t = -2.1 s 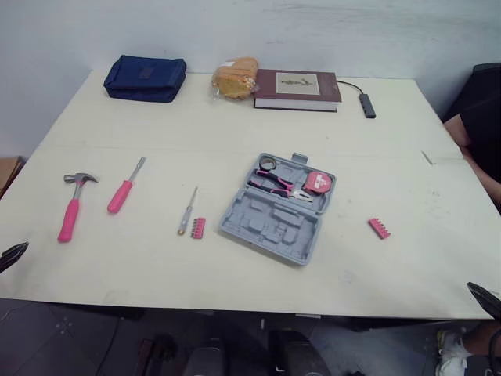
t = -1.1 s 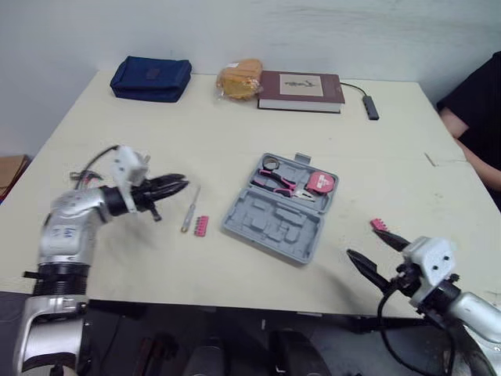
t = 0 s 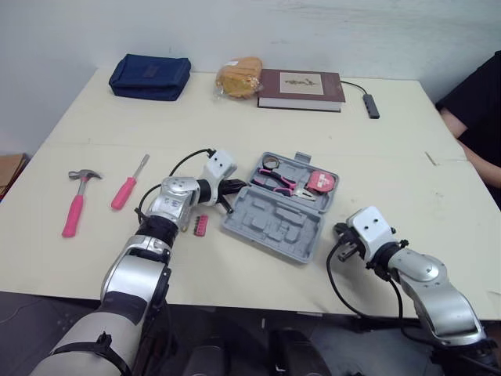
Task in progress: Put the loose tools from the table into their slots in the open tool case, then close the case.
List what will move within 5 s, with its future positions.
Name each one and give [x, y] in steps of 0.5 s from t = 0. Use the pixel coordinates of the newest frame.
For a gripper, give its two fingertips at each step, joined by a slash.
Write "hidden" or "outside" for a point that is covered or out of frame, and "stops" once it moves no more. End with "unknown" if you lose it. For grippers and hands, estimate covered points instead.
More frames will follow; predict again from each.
grey plastic tool case: [279, 208] [286, 215] [282, 230] [279, 241] stops
left gripper: [247, 183]/[247, 186] [253, 195]/[252, 197] [245, 216]/[243, 218] [232, 225]/[231, 228] [163, 211]/[174, 222] [45, 215]/[63, 230] [15, 219]/[30, 225] [68, 180]/[99, 190] [136, 191]/[163, 205] [166, 204]/[190, 216] [175, 209]/[193, 217]
right gripper: [334, 229]/[337, 225] [327, 215]/[330, 214] [322, 227]/[325, 225] [326, 239]/[329, 237] [380, 262]/[397, 249] [444, 285]/[485, 257] outside [382, 258]/[418, 224] [338, 242]/[367, 201] [327, 237]/[355, 195] [325, 237]/[353, 197]

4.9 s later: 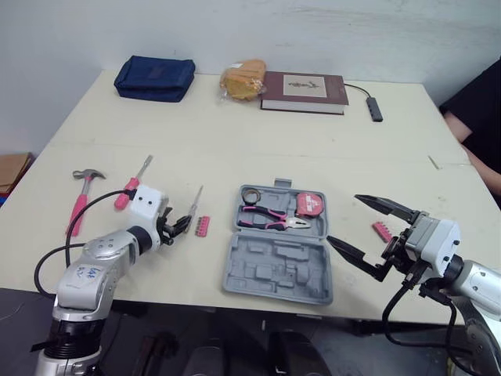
clear tester screwdriver: [193, 210] [194, 209] [188, 190] [216, 207] [243, 225] [271, 243] stops
left gripper: [172, 208]/[192, 216] [186, 217]/[199, 219] [182, 196]/[190, 197] [208, 211]/[214, 214] [234, 226]/[238, 230] [259, 241]/[261, 246] [265, 233]/[267, 257] [269, 235]/[271, 250] [273, 237]/[274, 244] [254, 225]/[257, 232] [218, 204]/[225, 216]
right gripper: [326, 237]/[355, 196] [319, 240]/[345, 200] [330, 248]/[359, 208] [338, 255]/[369, 215] [346, 262]/[379, 223] [354, 269]/[389, 231] [353, 269]/[387, 230] [351, 271]/[385, 232] [348, 272]/[382, 234] [363, 275]/[398, 237] [388, 278]/[427, 241]

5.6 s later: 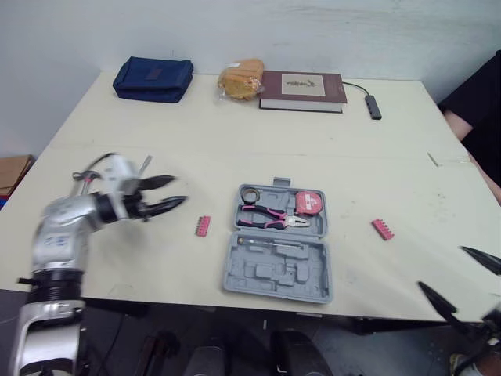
pink-handled claw hammer: [81, 203] [86, 199] [84, 201] [84, 201] [89, 196] [92, 189] [157, 192] [265, 202] [282, 258] [283, 255] [287, 257]
left gripper: [176, 178]/[188, 197] [28, 222]/[31, 224] [31, 220]/[33, 222] [45, 195]/[81, 196] [70, 198]/[104, 203] [82, 194]/[101, 196] [147, 196]/[154, 203] [247, 201]/[244, 218] [268, 249]/[268, 263] [268, 246]/[271, 258] [272, 248]/[276, 261]
right gripper: [418, 282]/[461, 247] outside [483, 308]/[499, 278] [362, 246]/[401, 208] [324, 223]/[355, 174] [329, 231]/[359, 185] [343, 243]/[374, 198] [362, 258]/[396, 214] [364, 277]/[402, 237] [362, 281]/[400, 240] [359, 285]/[396, 244]

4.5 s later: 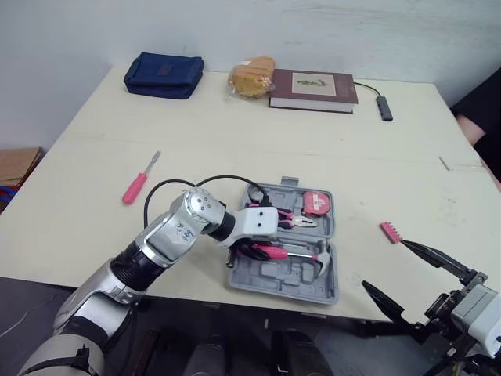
pink-handled claw hammer: [283, 255] [287, 257] [286, 259] [287, 261] [288, 262] [290, 262] [285, 265] [285, 265] [282, 264] stops
left gripper: [268, 246]/[271, 258] [272, 248]/[276, 261] [285, 230]/[281, 257] [293, 227]/[287, 256] [293, 242]/[291, 257] [293, 256]/[294, 259] [290, 255]/[291, 259] [252, 233]/[256, 239] [123, 222]/[145, 231] [39, 210]/[74, 223] [135, 196]/[161, 219]
right gripper: [362, 281]/[400, 240] [359, 285]/[396, 244] [358, 285]/[394, 245] [356, 281]/[394, 242] [356, 276]/[394, 238] [355, 270]/[394, 233] [360, 272]/[400, 235] [380, 277]/[421, 240] outside outside [402, 273]/[445, 241]

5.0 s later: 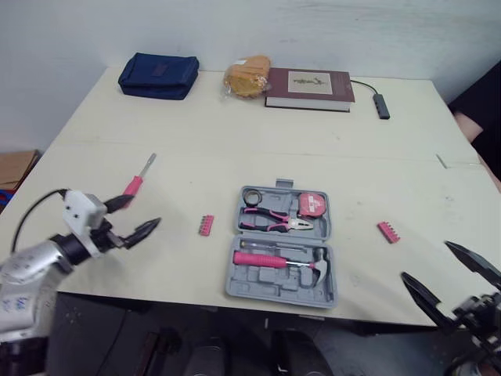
clear tester screwdriver: [273, 248] [279, 246] stops
pink screwdriver bit holder: [206, 226] [212, 223] [213, 223] [219, 222] [227, 221] [236, 219] [250, 265] [249, 266] [256, 266] stops
left gripper: [135, 196]/[161, 219] [181, 220]/[211, 236] [194, 221]/[226, 232] [207, 220]/[232, 230] [220, 216]/[234, 228] [233, 212]/[235, 227] [248, 255]/[243, 271] [246, 258]/[243, 273] [255, 254]/[253, 272] [257, 239]/[253, 267] [250, 258]/[249, 262]
right gripper: [402, 273]/[445, 241] [345, 263]/[375, 220] [342, 262]/[369, 218] [344, 266]/[371, 221] [350, 272]/[378, 227] [355, 279]/[384, 233] [345, 282]/[375, 236] [345, 285]/[376, 240] [348, 294]/[377, 251] [347, 297]/[376, 254] [348, 292]/[378, 250]

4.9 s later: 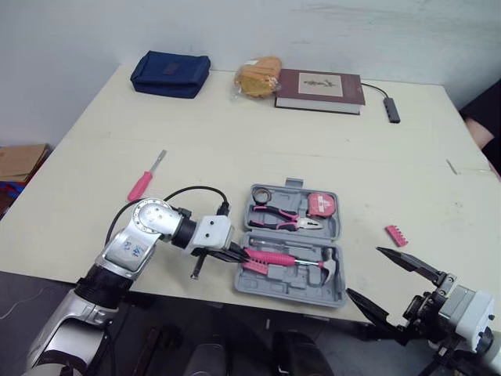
left gripper: [250, 257]/[248, 261] [252, 261]/[250, 265] [257, 265]/[256, 269] [258, 269]/[258, 273] [260, 263]/[259, 267] [148, 199]/[165, 225] [41, 217]/[76, 227] [145, 193]/[163, 219] [228, 189]/[231, 230] [247, 208]/[246, 252] [253, 218]/[249, 265]
right gripper: [346, 289]/[376, 248] [355, 302]/[385, 262] [351, 292]/[383, 254] [347, 286]/[379, 247] [344, 281]/[377, 242] [454, 305]/[499, 278] outside outside [399, 251]/[437, 240] [387, 243]/[418, 233] [383, 241]/[413, 229]

